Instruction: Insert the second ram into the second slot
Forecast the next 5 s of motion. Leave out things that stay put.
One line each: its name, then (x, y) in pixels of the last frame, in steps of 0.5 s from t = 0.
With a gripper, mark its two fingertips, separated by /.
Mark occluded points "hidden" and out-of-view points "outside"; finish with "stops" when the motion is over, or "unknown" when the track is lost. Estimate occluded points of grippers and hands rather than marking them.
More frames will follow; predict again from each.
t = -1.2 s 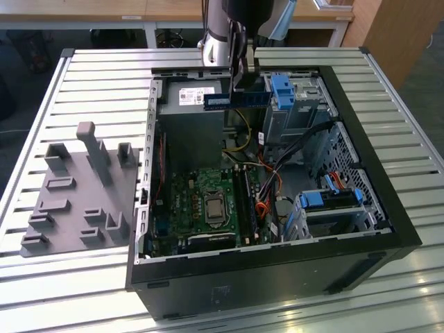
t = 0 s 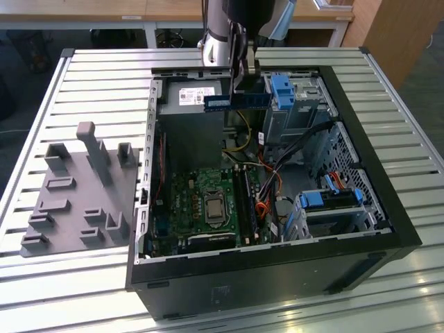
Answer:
blue RAM stick: (238, 103) (238, 104) (239, 105) (239, 107) (239, 108) (239, 111) (240, 113) (240, 115) (241, 117) (241, 120) (242, 123)
black robot gripper: (238, 101)/(238, 99) (238, 103)/(238, 100) (238, 104)/(238, 101) (239, 105)/(239, 102) (239, 107)/(239, 104) (239, 109)/(239, 106) (240, 111)/(240, 109) (240, 113)/(240, 111) (240, 116)/(240, 113) (241, 119)/(241, 116) (242, 122)/(242, 119)

